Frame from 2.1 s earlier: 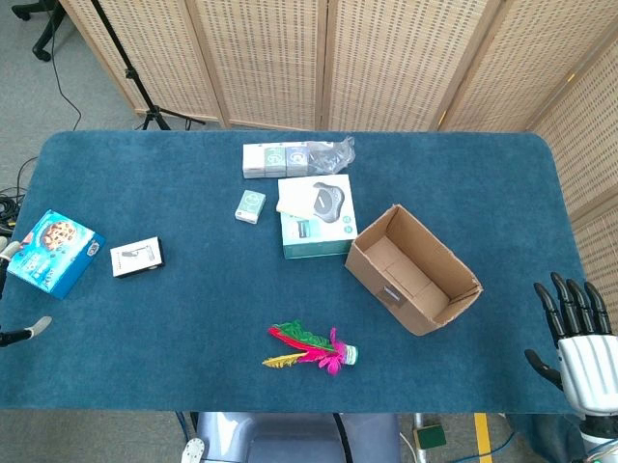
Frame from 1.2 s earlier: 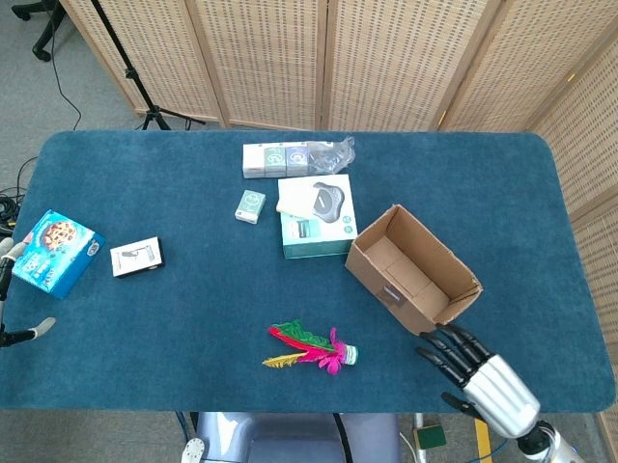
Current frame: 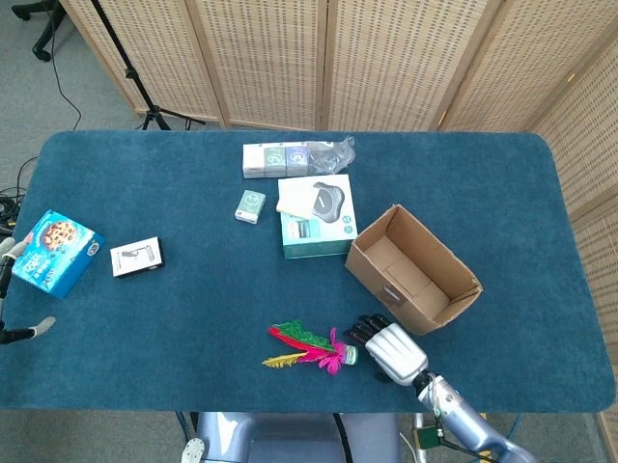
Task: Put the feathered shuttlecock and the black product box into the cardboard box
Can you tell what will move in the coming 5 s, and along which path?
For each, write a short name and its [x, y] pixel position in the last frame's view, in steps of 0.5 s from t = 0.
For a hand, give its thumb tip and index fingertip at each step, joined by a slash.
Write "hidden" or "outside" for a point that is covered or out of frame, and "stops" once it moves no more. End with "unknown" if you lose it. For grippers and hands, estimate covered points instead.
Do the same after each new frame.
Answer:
feathered shuttlecock: [314, 348] [315, 353] [315, 354] [309, 321] [348, 255] [402, 220] [419, 257] [424, 280] stops
left robot hand: [54, 318]/[27, 242] [53, 317]/[23, 243] [53, 317]/[23, 243] [54, 319]/[25, 244] [55, 319]/[26, 244] [54, 319]/[24, 244] [52, 317]/[22, 243] [53, 317]/[23, 243] [65, 310]/[39, 237] [105, 291]/[92, 224] [135, 280]/[129, 226]
right robot hand: [377, 376]/[345, 333] [361, 371]/[342, 340] [358, 367]/[344, 338] [350, 351]/[340, 329] [386, 296]/[377, 275] [435, 269]/[428, 240] [453, 293]/[442, 240] [470, 309]/[455, 238] [495, 333]/[487, 263] [513, 347]/[515, 278] [519, 349]/[524, 279]

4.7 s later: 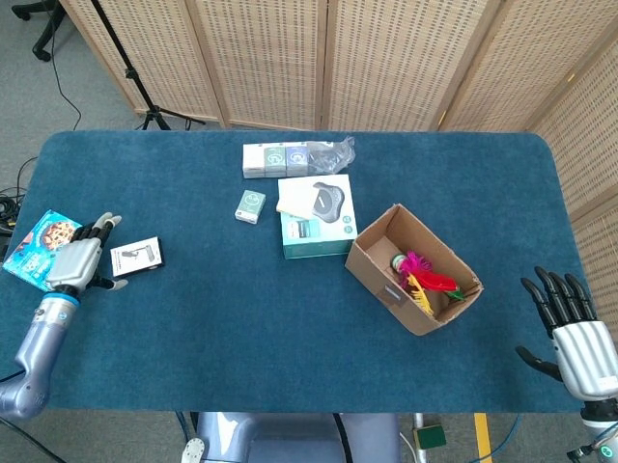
black product box with white face: [137, 258] [139, 260] [151, 264] [206, 288] [248, 310] [267, 313] stops
left robot hand: [127, 282]/[120, 218] [140, 279]/[135, 231] [160, 280]/[158, 244] [204, 308]/[217, 265] [246, 329]/[262, 287] [268, 332]/[288, 274] [229, 309]/[247, 242] [129, 291]/[123, 217] [79, 294]/[51, 219] [70, 295]/[38, 219] [67, 294]/[34, 218]
right robot hand: [518, 349]/[522, 280] [519, 349]/[525, 279] [520, 349]/[527, 279] [519, 350]/[525, 280] [519, 350]/[524, 280] [519, 350]/[524, 280] [519, 349]/[525, 279] [506, 350]/[506, 280] [430, 354]/[405, 290] [362, 354]/[324, 297] [311, 347]/[270, 299]

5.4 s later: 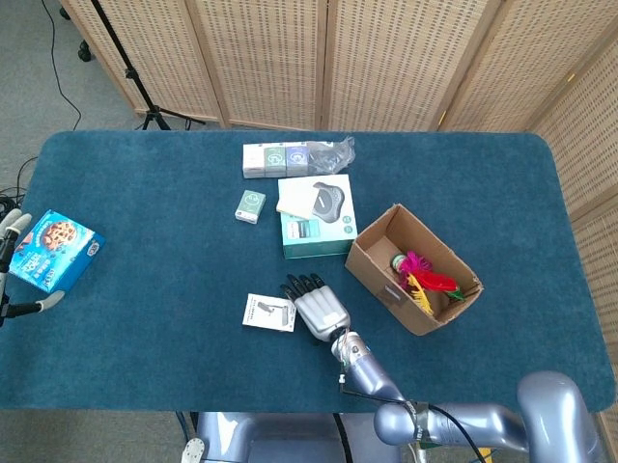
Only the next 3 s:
black product box with white face: [269, 313] [269, 313] [257, 317] [253, 292] [325, 248] [381, 239] [400, 252]
right robot hand: [303, 328]/[282, 287] [296, 334]/[276, 290] [284, 339]/[266, 294] [283, 316]/[262, 267] [356, 274]/[334, 223] [410, 262]/[394, 209] [425, 267]/[419, 213]

